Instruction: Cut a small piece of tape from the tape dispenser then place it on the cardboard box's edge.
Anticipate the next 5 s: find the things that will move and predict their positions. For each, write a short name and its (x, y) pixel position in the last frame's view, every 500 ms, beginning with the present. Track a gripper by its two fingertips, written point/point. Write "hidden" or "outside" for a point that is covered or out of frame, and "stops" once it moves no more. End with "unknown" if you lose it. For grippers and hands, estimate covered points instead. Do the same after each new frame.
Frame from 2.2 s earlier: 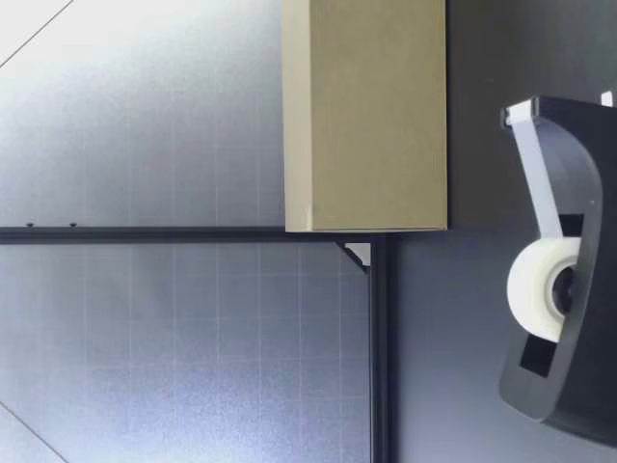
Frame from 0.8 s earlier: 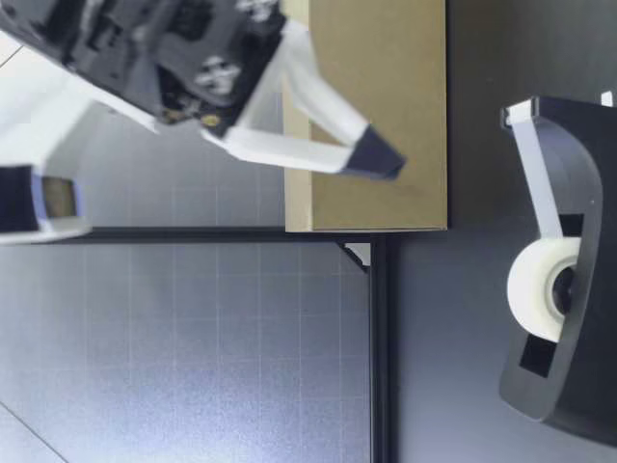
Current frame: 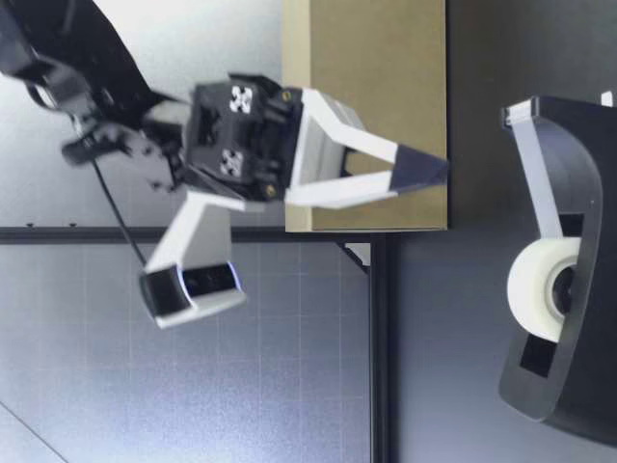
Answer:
small piece of translucent tape: (528, 147) (528, 147) (529, 147) (531, 148) (516, 132) (492, 105) (498, 82) (523, 63) (523, 54) (344, 94) (241, 181)
left gripper: (446, 171)/(442, 176) (483, 179)/(493, 180) (505, 172)/(510, 175) (526, 164)/(527, 169) (519, 144)/(517, 150) (491, 116)/(489, 121) (498, 86)/(495, 92) (527, 57)/(523, 63) (523, 64)/(519, 68) (345, 97)/(341, 101) (243, 185)/(240, 187)
right gripper: outside outside outside outside outside outside outside outside outside (219, 381)/(223, 386) (244, 280)/(247, 285)

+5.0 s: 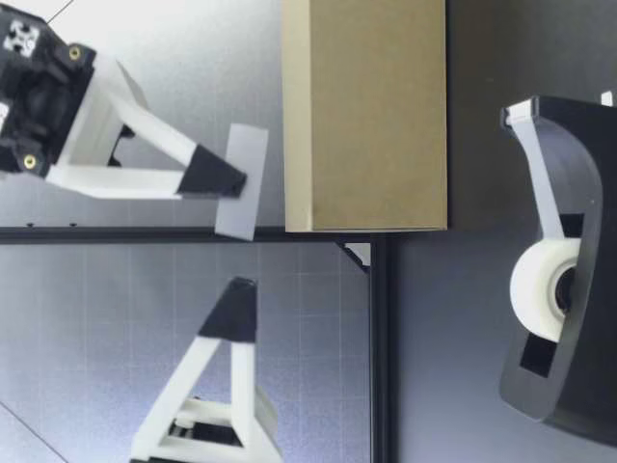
small piece of translucent tape: (241, 181) (219, 231) (219, 237) (220, 242) (220, 247) (231, 251) (245, 242) (254, 227) (274, 227) (294, 227) (307, 227)
left gripper: (243, 185)/(240, 187) (220, 237)/(218, 238) (220, 243)/(218, 244) (220, 250)/(219, 250) (221, 256)/(219, 257) (224, 247)/(229, 247) (223, 202)/(219, 203) (210, 167)/(208, 168) (240, 187)/(237, 187) (270, 206)/(267, 206) (294, 219)/(292, 218)
right gripper: (244, 280)/(247, 285) (209, 277)/(218, 288) (210, 275)/(217, 283) (210, 272)/(215, 278) (210, 270)/(214, 273) (220, 273)/(224, 276) (237, 259)/(242, 261) (247, 237)/(252, 238) (269, 238)/(275, 239) (292, 238)/(298, 240) (306, 238)/(311, 240)

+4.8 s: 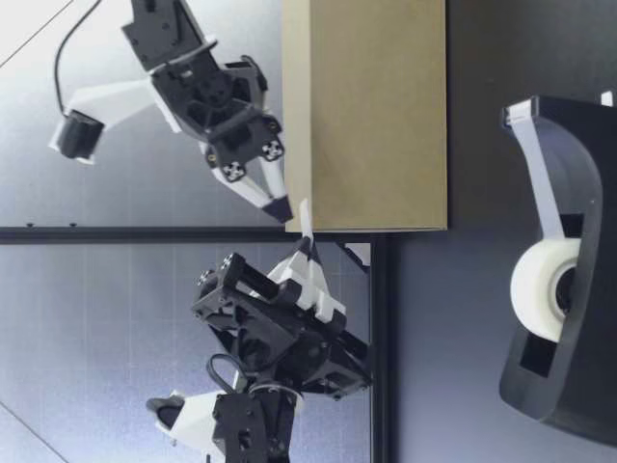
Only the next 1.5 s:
left gripper: (287, 218)/(285, 217) (304, 220)/(301, 219) (304, 234)/(301, 232) (303, 236)/(300, 234)
right gripper: (306, 238)/(311, 240) (306, 238)/(311, 240) (307, 237)/(312, 239) (308, 243)/(340, 266)

